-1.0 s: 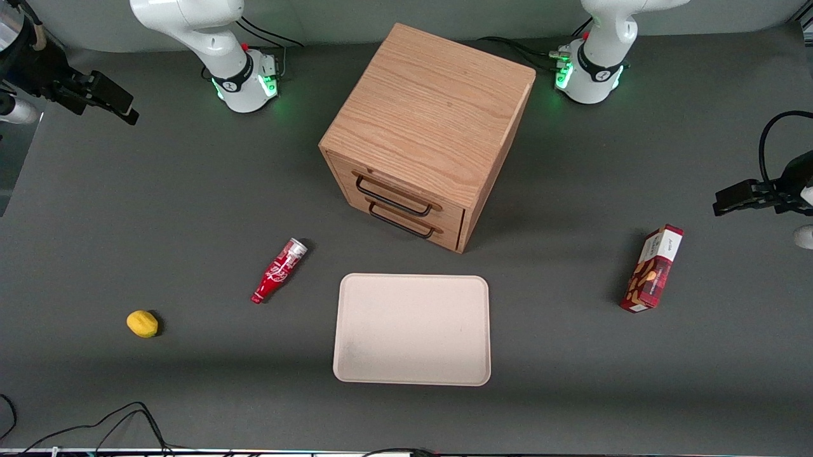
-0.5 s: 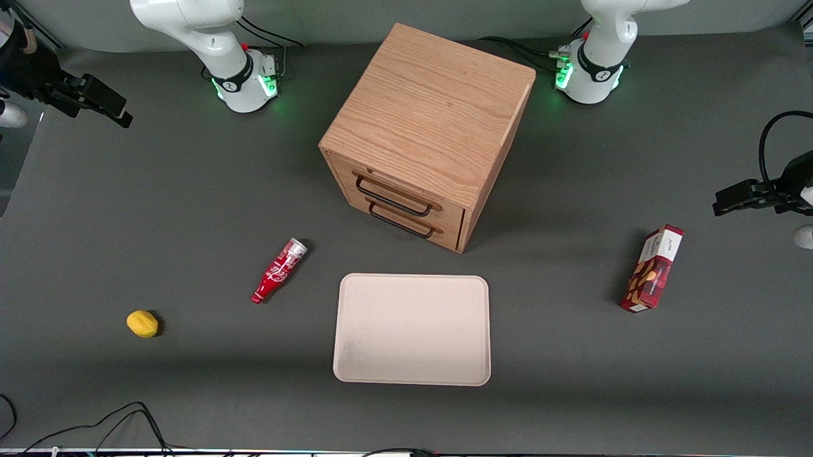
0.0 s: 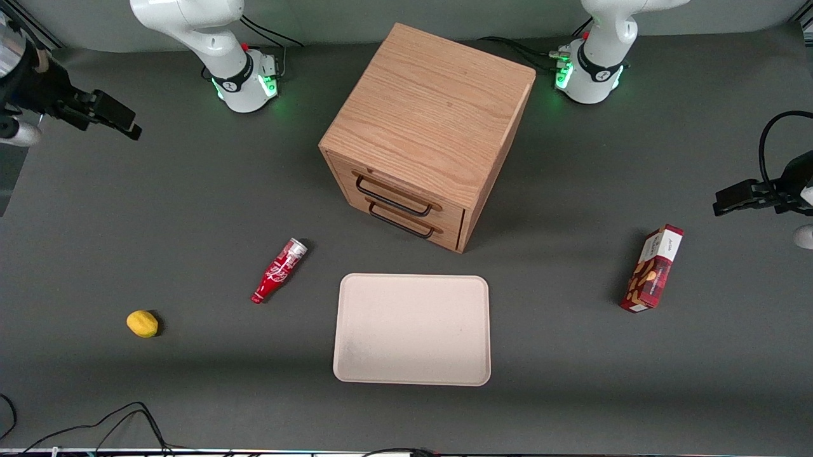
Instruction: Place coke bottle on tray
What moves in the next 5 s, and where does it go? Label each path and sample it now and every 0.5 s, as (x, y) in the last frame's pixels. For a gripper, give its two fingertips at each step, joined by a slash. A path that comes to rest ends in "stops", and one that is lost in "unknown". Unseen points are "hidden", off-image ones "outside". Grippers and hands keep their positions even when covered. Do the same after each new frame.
red coke bottle: (281, 268) (281, 268) (281, 268) (281, 268) (281, 268) (281, 269) (256, 268) (218, 258) (272, 277) (336, 308) (350, 313)
gripper: (92, 128)/(139, 136) (188, 201)/(225, 222) (261, 255)/(287, 280) (269, 258)/(294, 280) (273, 259)/(296, 280) (279, 263)/(292, 275) (264, 268)/(280, 277) (196, 248)/(222, 250) (263, 265)/(289, 258) (332, 303)/(352, 303) (345, 307)/(364, 308)

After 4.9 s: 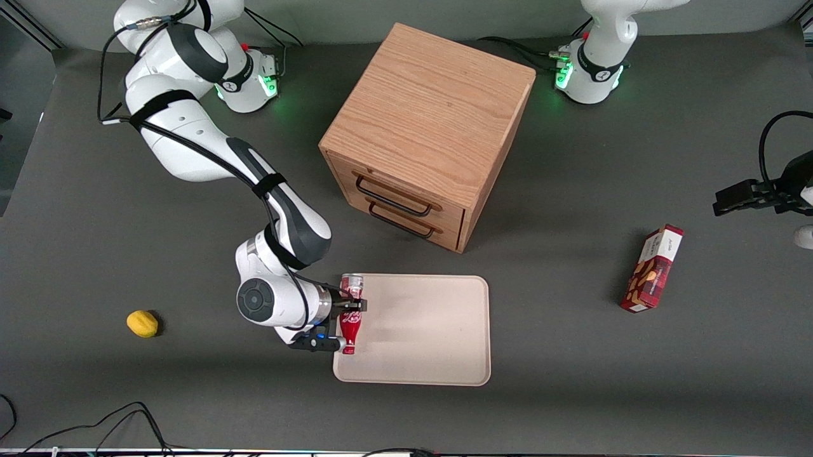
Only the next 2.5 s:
gripper: (345, 306)/(364, 306) (345, 314)/(362, 316) (337, 315)/(368, 317) (336, 315)/(367, 318) (324, 325)/(358, 327) (205, 265)/(249, 271)

